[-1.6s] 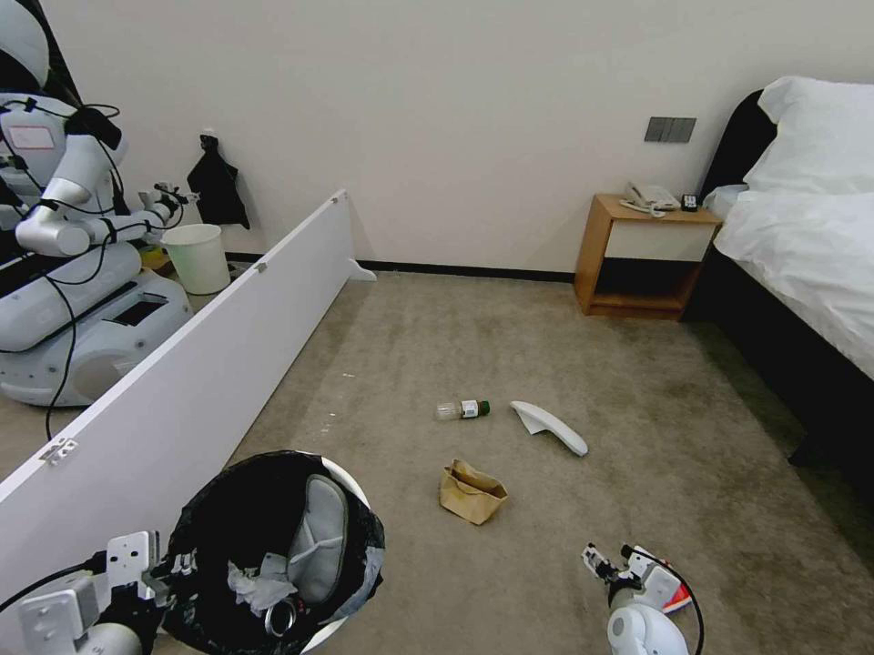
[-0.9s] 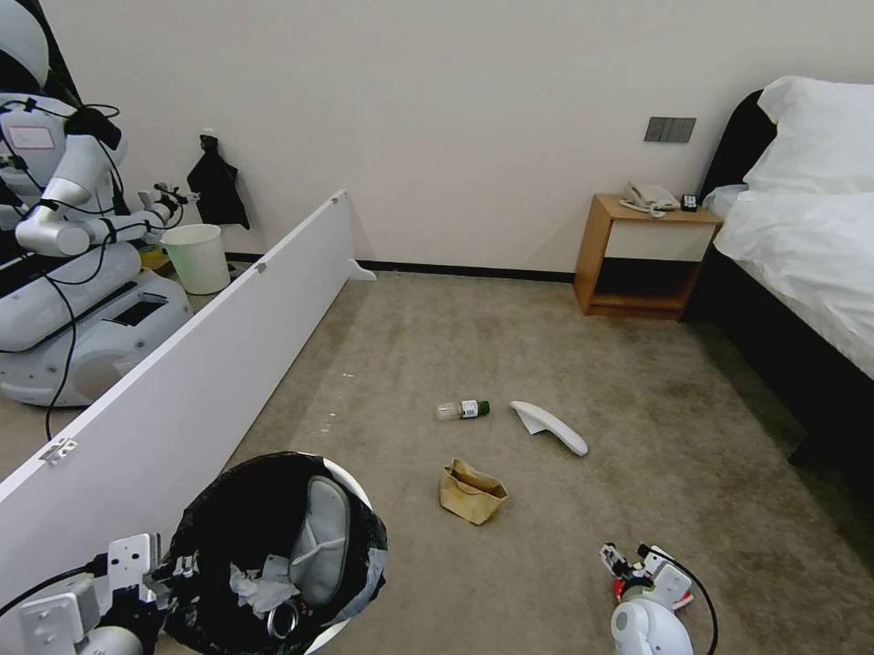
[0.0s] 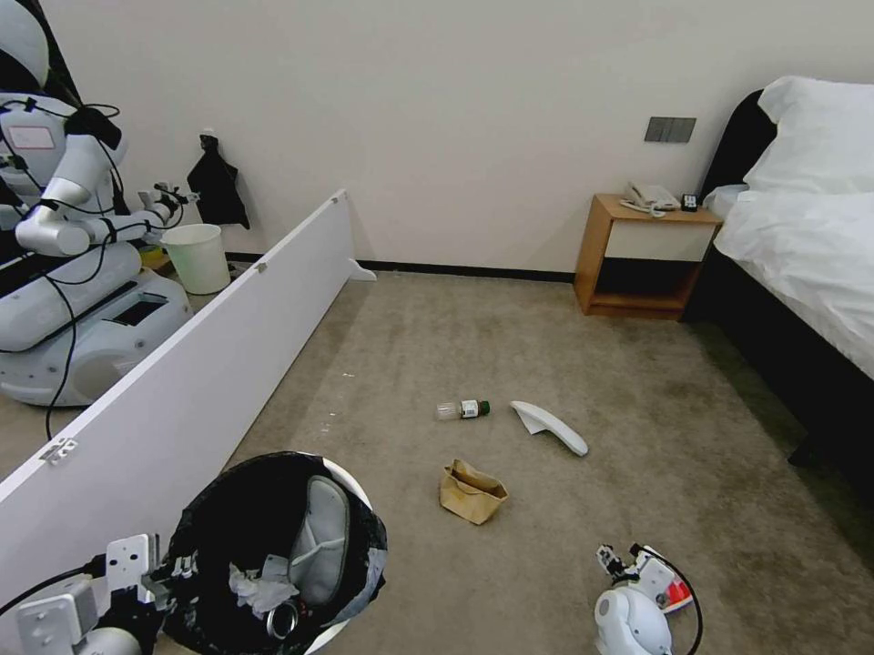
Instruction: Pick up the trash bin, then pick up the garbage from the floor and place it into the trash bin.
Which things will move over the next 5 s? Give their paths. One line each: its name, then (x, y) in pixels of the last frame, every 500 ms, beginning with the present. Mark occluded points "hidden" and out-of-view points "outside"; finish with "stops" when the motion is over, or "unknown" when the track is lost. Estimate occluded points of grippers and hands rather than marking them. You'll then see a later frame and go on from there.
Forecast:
white trash bin with black liner: (276, 558) (277, 558) (279, 558) (279, 558) (282, 551) (290, 533) (295, 519) (291, 522) (290, 524) (292, 529) (294, 531)
crumpled red and white paper container: (654, 584) (654, 584) (654, 584) (651, 577) (613, 531) (524, 426) (423, 345) (321, 398) (286, 467) (286, 490) (287, 511)
robot's left gripper: (188, 553) (187, 554) (190, 554) (190, 553) (191, 556) (199, 524) (214, 505) (212, 507) (213, 509) (218, 513) (221, 514)
robot's right gripper: (632, 571) (631, 573) (640, 575) (644, 572) (672, 536) (558, 384) (435, 356) (335, 400) (307, 484) (305, 503) (308, 498)

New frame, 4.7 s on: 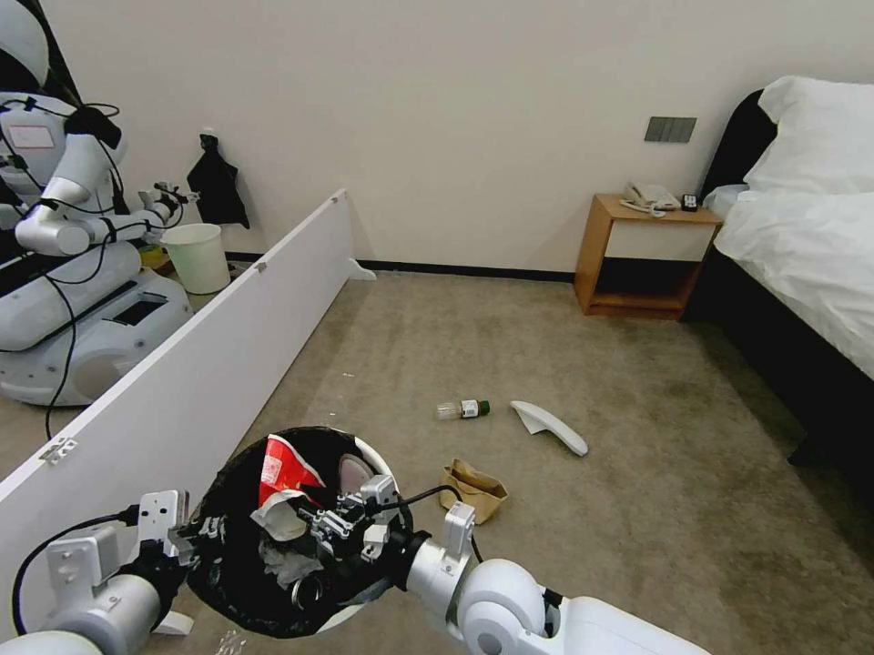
white trash bin with black liner: (294, 531) (295, 531) (298, 534) (302, 537) (305, 539) (309, 540) (315, 540) (300, 551) (296, 556) (291, 567) (284, 603)
crumpled red and white paper container: (289, 488) (285, 527) (296, 527) (307, 528) (315, 534) (312, 561) (307, 572) (291, 579) (291, 589) (288, 605) (276, 640)
robot's left gripper: (220, 515) (220, 513) (214, 513) (221, 516) (227, 520) (230, 520) (232, 519) (215, 522) (212, 528) (206, 563) (197, 602)
robot's right gripper: (307, 502) (312, 498) (335, 478) (366, 485) (347, 503) (347, 523) (363, 512) (400, 384) (505, 367) (579, 438) (611, 506)

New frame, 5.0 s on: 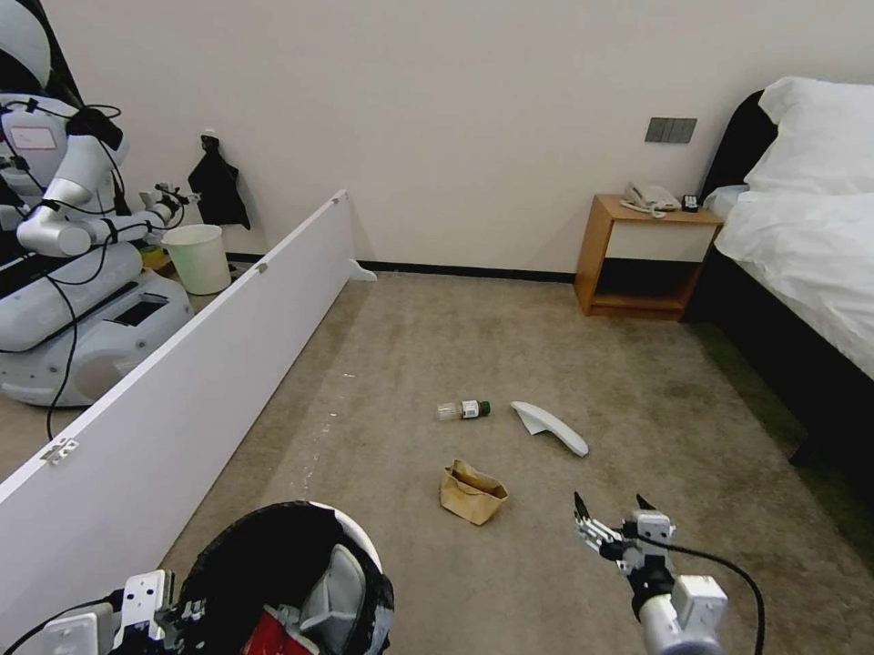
white trash bin with black liner: (284, 603) (287, 600) (287, 591) (287, 588) (287, 587) (287, 586) (286, 585) stops
crumpled red and white paper container: (276, 640) (281, 637) (281, 630) (283, 628) (283, 627) (283, 626) (282, 625) stops
brown paper bag: (471, 493) (471, 493) (472, 499) (472, 521) (477, 549) (479, 574) (481, 587) stops
white slipper: (549, 426) (549, 426) (550, 430) (553, 445) (560, 465) (565, 482) (568, 491) stops
robot's left gripper: (197, 602) (200, 597) (201, 587) (202, 582) (203, 582) (204, 580) (201, 580) stops
robot's right gripper: (611, 506) (608, 528) (606, 526) (605, 524) (603, 524) (603, 523) (584, 516) (582, 533) (535, 547) (511, 559) (516, 573)

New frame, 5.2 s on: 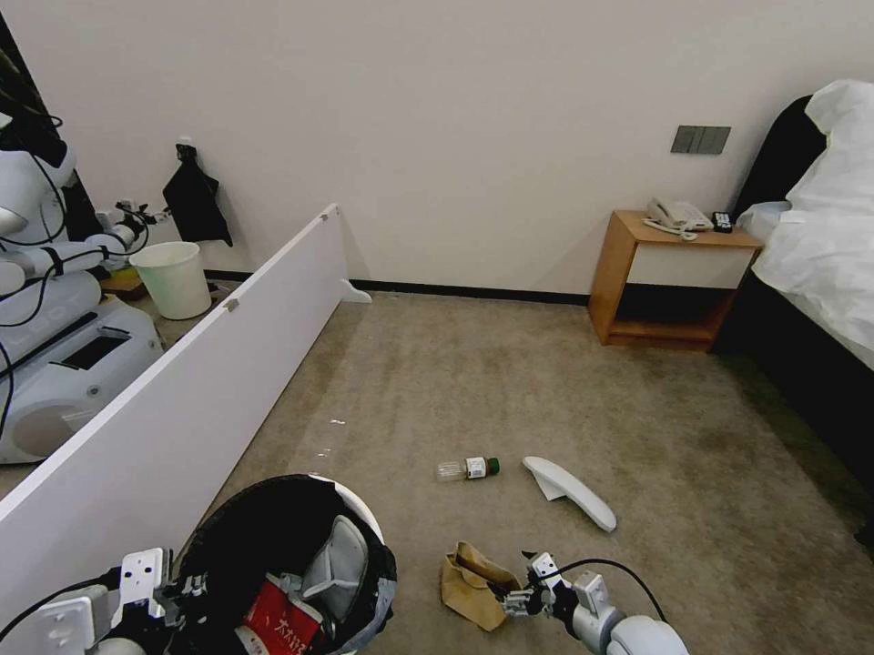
white trash bin with black liner: (285, 579) (287, 577) (287, 575) (288, 574) (289, 572) (291, 567) (290, 557) (289, 544) (289, 532) (291, 537) (298, 543)
crumpled red and white paper container: (279, 618) (280, 617) (281, 616) (282, 615) (283, 613) (286, 607) (286, 592) (284, 575) (286, 564) (287, 568) hidden
brown paper bag: (481, 587) (481, 587) (481, 587) (479, 588) (480, 587) (494, 522) (490, 418) (421, 363) (305, 395) (285, 474) (292, 519)
robot's left gripper: (198, 575) (199, 573) (199, 570) (200, 570) (200, 568) (205, 565) (211, 540) (216, 513) (214, 510) (215, 512) (220, 515)
robot's right gripper: (512, 575) (502, 581) (501, 583) (504, 589) (506, 592) (535, 532) (531, 410) (471, 344) (353, 399) (334, 465) (331, 491)

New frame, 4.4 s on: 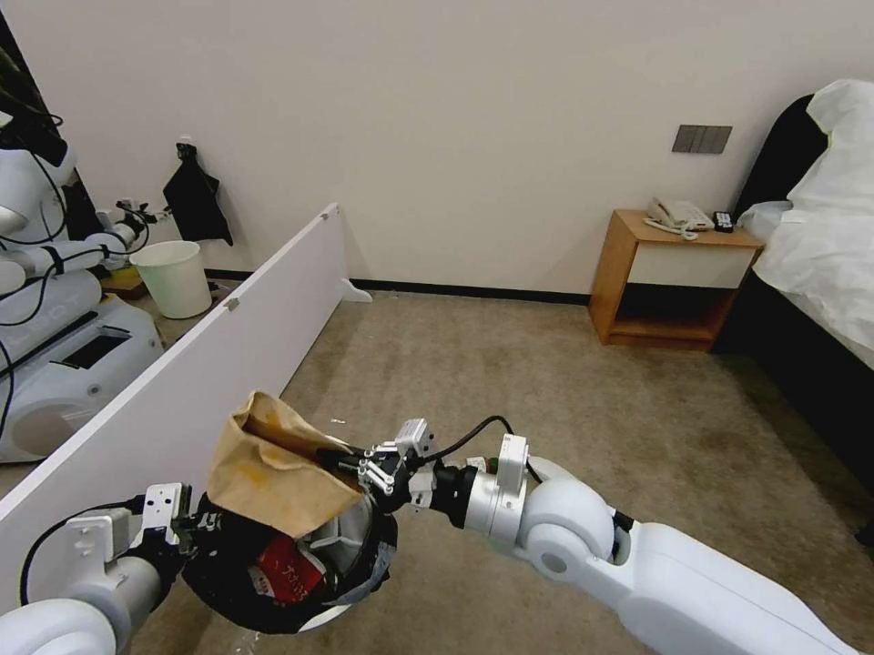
white trash bin with black liner: (289, 536) (296, 542) (303, 548) (306, 552) (295, 544) (286, 543) stops
brown paper bag: (284, 465) (291, 510) (298, 554) (299, 573) (289, 569) (280, 570) stops
white slipper: (568, 491) (568, 491) (568, 491) (568, 491) (568, 491) (568, 491) (568, 491) (570, 497) (575, 509) (581, 530) (593, 562)
robot's left gripper: (215, 511) (218, 514) (230, 523) (231, 528) (215, 526) (204, 532) stops
robot's right gripper: (335, 456) (331, 488) (330, 500) (336, 472) (474, 371) (595, 427) (664, 500) (671, 519) (669, 516) (667, 514) (664, 510)

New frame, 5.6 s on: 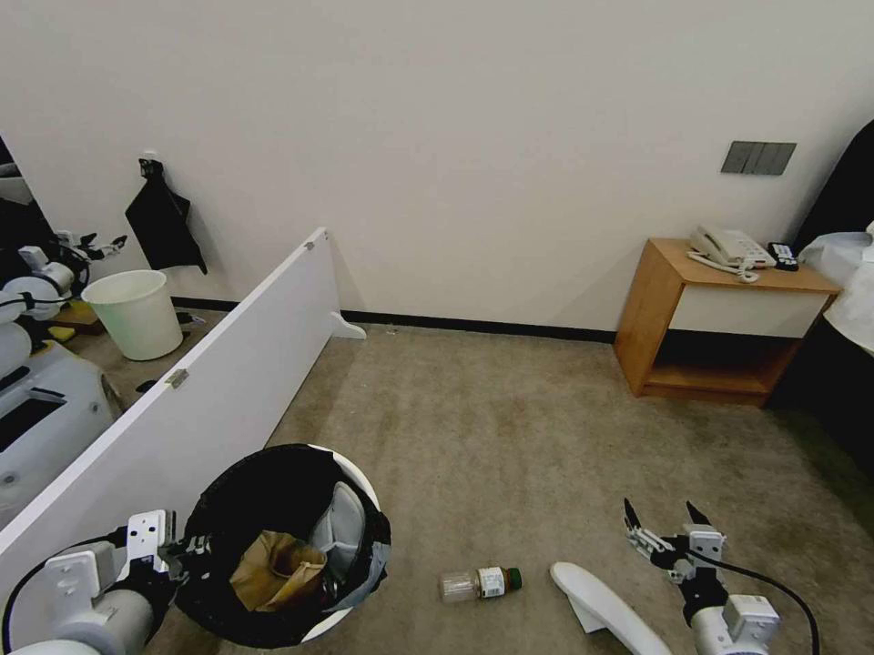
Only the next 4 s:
white slipper: (609, 611) (609, 611) (609, 611) (609, 611) (609, 611) (609, 611) (609, 609) (598, 548) (587, 488)
robot's right gripper: (662, 516) (641, 549) (615, 592) (582, 609) (606, 627) (622, 634) (633, 623) (625, 611) (607, 533)

